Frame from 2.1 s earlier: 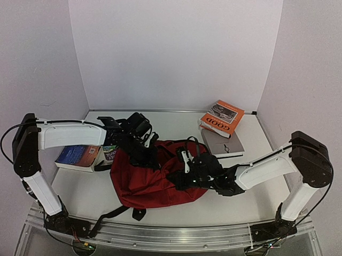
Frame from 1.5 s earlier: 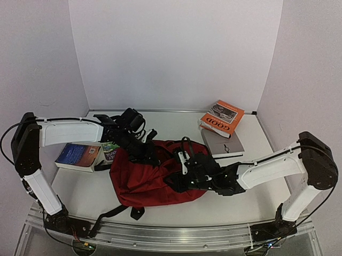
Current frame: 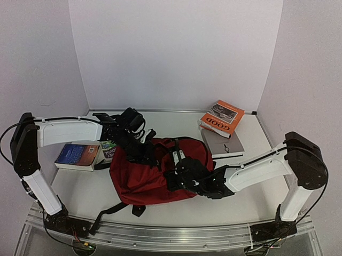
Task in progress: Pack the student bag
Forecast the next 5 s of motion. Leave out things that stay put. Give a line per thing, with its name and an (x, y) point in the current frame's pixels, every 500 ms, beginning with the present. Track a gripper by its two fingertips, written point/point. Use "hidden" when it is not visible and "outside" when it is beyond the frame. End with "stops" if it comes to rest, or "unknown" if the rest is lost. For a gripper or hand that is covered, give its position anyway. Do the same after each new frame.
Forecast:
red backpack: (159, 171) (161, 174) (161, 174) (161, 175) (161, 176) (162, 176) (162, 176) (166, 178) (170, 182) stops
left gripper: (158, 163)/(157, 165) (158, 163)/(156, 164) (158, 158)/(156, 160) (153, 151)/(151, 153) (152, 148)/(150, 150) (152, 147)/(150, 149) (152, 149)/(151, 150) (153, 150)/(152, 152) (156, 155)/(155, 157) (157, 154)/(155, 156) (150, 156)/(147, 158)
right gripper: (164, 174)/(166, 178) (168, 177)/(170, 180) (169, 178)/(171, 180) (169, 179)/(171, 182) (161, 176)/(164, 181) (157, 167)/(160, 174) (156, 157)/(158, 164) (166, 159)/(168, 162) (174, 162)/(175, 165) (174, 162)/(177, 166) (182, 161)/(186, 167)

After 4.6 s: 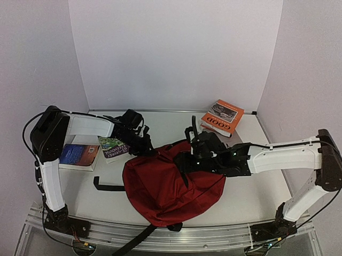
red backpack: (173, 182) (173, 182) (173, 182) (173, 182) (173, 176) (173, 170) (173, 169) (173, 169) (172, 167) (174, 162) (179, 159)
left gripper: (156, 153)/(153, 155) (147, 158)/(145, 160) (139, 163)/(137, 165) (131, 168)/(129, 170) (134, 168)/(132, 171) (138, 168)/(134, 172) (139, 168)/(134, 172) (136, 167)/(132, 170) (134, 169)/(132, 171) (150, 175)/(148, 178) (173, 176)/(168, 180)
right gripper: (173, 159)/(177, 166) (186, 162)/(189, 168) (198, 165)/(201, 169) (211, 167)/(213, 170) (201, 151)/(204, 156) (192, 135)/(195, 142) (201, 155)/(205, 161) (204, 174)/(209, 178) (202, 175)/(205, 178) (200, 155)/(202, 159) (197, 129)/(199, 136)

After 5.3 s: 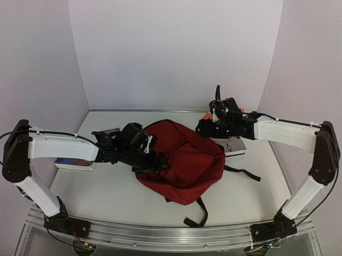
left gripper: (170, 166)/(165, 171) (148, 160)/(143, 164) (138, 165)/(135, 167) (143, 173)/(141, 174) (147, 174)/(146, 177) (158, 176)/(154, 183) (166, 178)/(158, 187) (165, 180)/(158, 188) (162, 178)/(156, 186) (156, 173)/(152, 177) (149, 169)/(148, 172)
right gripper: (196, 129)/(200, 136) (169, 164)/(175, 173) (161, 187)/(166, 197) (173, 187)/(176, 195) (180, 174)/(184, 181) (182, 169)/(187, 177) (182, 169)/(187, 177) (183, 169)/(188, 177) (183, 169)/(188, 177) (171, 172)/(178, 181) (151, 177)/(159, 187)

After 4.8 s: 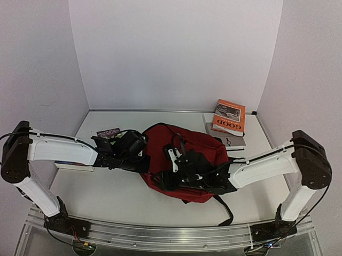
red backpack: (182, 163) (182, 163) (182, 163) (184, 166) (188, 170) (191, 173) stops
left gripper: (149, 169)/(148, 172) (150, 168)/(148, 171) (148, 167)/(147, 170) (130, 154)/(129, 156) (130, 155)/(125, 159) (132, 161)/(124, 166) (134, 174)/(128, 177) (134, 172)/(131, 174) (135, 169)/(134, 171) (136, 168)/(135, 170) (137, 161)/(135, 163)
right gripper: (151, 178)/(160, 187) (151, 177)/(158, 188) (153, 174)/(159, 188) (172, 183)/(175, 188) (174, 179)/(180, 189) (171, 177)/(179, 190) (160, 180)/(169, 193) (155, 181)/(164, 193) (149, 182)/(159, 194) (150, 181)/(158, 194) (154, 181)/(159, 194)

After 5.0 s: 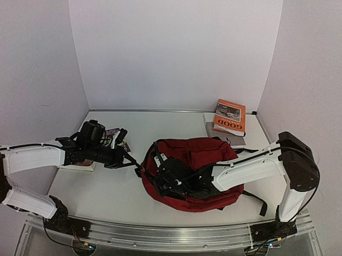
red backpack: (191, 174) (189, 179) (186, 185) (186, 185) (185, 186) (185, 186) (185, 186) (185, 187) (182, 181) (179, 174) (177, 169)
left gripper: (136, 162)/(135, 164) (141, 152)/(139, 154) (145, 143)/(143, 146) (147, 143)/(145, 145) (147, 145)/(144, 147) (140, 155)/(137, 158) (139, 162)/(138, 165) (142, 162)/(141, 164) (133, 157)/(132, 159) (124, 151)/(122, 153) (121, 148)/(119, 151)
right gripper: (154, 181)/(159, 193) (155, 188)/(161, 199) (156, 195)/(162, 205) (162, 188)/(167, 202) (170, 182)/(173, 198) (183, 181)/(184, 193) (191, 180)/(191, 188) (167, 157)/(173, 170) (186, 152)/(190, 160) (207, 147)/(209, 152) (218, 151)/(220, 155)

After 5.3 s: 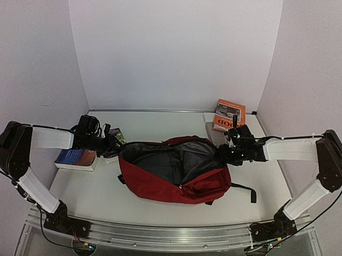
orange Good Morning book: (230, 117) (230, 117) (230, 117) (230, 117) (230, 117) (229, 117) (227, 115) (215, 110) (204, 109) (194, 122) (183, 135)
left gripper: (123, 146)/(120, 151) (119, 135)/(109, 145) (117, 136)/(106, 148) (115, 139)/(105, 152) (114, 140)/(104, 152) (112, 141)/(102, 154) (114, 142)/(102, 154) (118, 137)/(107, 150) (122, 134)/(113, 145) (131, 132)/(124, 140) (139, 131)/(135, 136)
right gripper: (216, 154)/(220, 158) (214, 132)/(222, 140) (234, 125)/(243, 133) (240, 126)/(249, 134) (238, 123)/(245, 133) (237, 125)/(242, 131) (240, 118)/(243, 121) (234, 108)/(236, 111) (228, 103)/(230, 106) (220, 112)/(222, 115) (212, 121)/(214, 123)

